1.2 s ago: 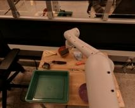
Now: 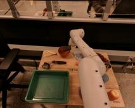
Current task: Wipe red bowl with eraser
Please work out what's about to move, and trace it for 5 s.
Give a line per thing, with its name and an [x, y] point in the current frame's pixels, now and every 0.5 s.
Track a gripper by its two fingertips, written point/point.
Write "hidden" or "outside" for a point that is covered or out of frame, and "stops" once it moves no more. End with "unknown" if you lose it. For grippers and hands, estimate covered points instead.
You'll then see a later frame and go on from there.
dark eraser: [67, 48] [64, 47] [63, 47] [61, 48] [61, 50] [63, 50] [65, 50] [63, 48] [60, 48] [59, 48] [60, 49]
red bowl: [64, 52] [64, 52] [64, 52] [64, 52] [62, 52] [62, 51] [62, 51] [62, 51] [62, 51] [61, 51] [60, 52]
robot's right gripper: [71, 47]/[70, 46] [69, 46]/[68, 45] [67, 46]/[66, 45] [65, 47]/[64, 46] [65, 48]/[64, 47] [66, 49]/[66, 48] [68, 48]/[68, 47] [67, 46]/[67, 45] [64, 46]/[63, 45] [61, 46]/[61, 45] [63, 47]/[63, 46]

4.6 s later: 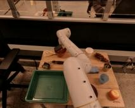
dark eraser: [58, 48] [60, 50] [62, 51] [61, 48] [60, 47] [60, 48] [59, 49] [58, 50] [60, 50] [61, 50] [60, 49]
robot's right gripper: [62, 46]/[61, 45] [63, 47]/[63, 46] [65, 48]/[65, 48] [65, 46]/[65, 45] [65, 45]/[64, 44] [63, 45]/[62, 44] [61, 46]/[60, 45] [61, 47]/[61, 46] [65, 47]/[64, 47] [66, 47]/[65, 46] [63, 46]/[63, 45]

